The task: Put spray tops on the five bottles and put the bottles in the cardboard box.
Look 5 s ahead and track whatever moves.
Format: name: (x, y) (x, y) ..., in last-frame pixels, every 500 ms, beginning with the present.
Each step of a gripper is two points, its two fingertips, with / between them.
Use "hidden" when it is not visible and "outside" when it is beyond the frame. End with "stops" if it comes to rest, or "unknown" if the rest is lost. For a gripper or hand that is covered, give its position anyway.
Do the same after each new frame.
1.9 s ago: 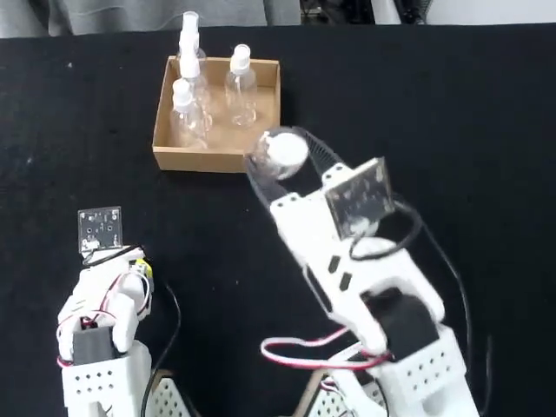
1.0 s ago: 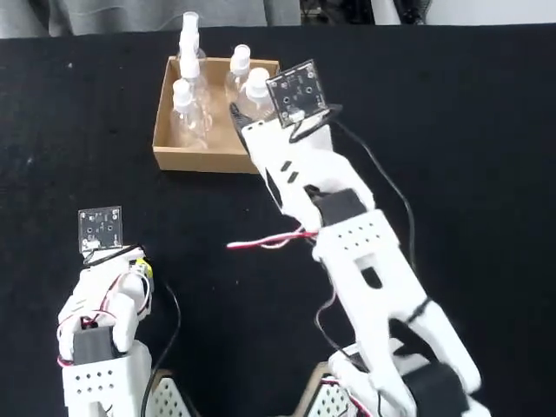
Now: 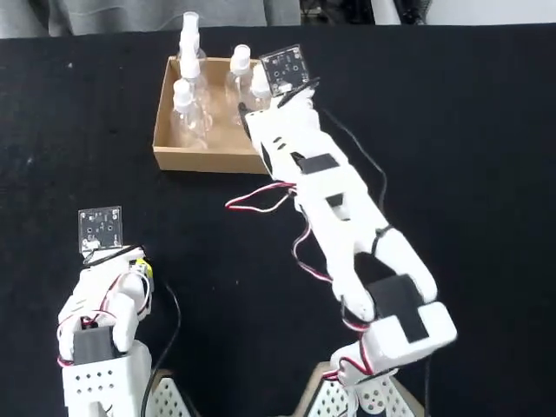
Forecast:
clear spray bottle: (261, 104) (260, 109) (259, 113) stops
right gripper: (242, 104)/(274, 97) (241, 108)/(273, 102) (240, 112)/(272, 106) (241, 114)/(272, 109) (245, 114)/(276, 110) (246, 124)/(276, 117) (247, 125)/(277, 118) (252, 131)/(280, 122) (257, 136)/(281, 126) (261, 140)/(282, 129) (269, 132)/(285, 127)

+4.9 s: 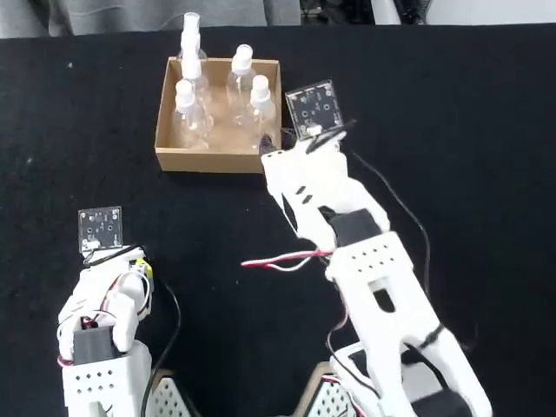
right gripper: (265, 135)/(282, 129) (283, 123)/(295, 119) (321, 141)/(336, 137) (346, 165)/(360, 162) (359, 189)/(373, 188) (359, 210)/(371, 208) (351, 229)/(361, 227) (349, 237)/(359, 237) (351, 262)/(361, 262) (351, 273)/(361, 273) (351, 273)/(361, 273)

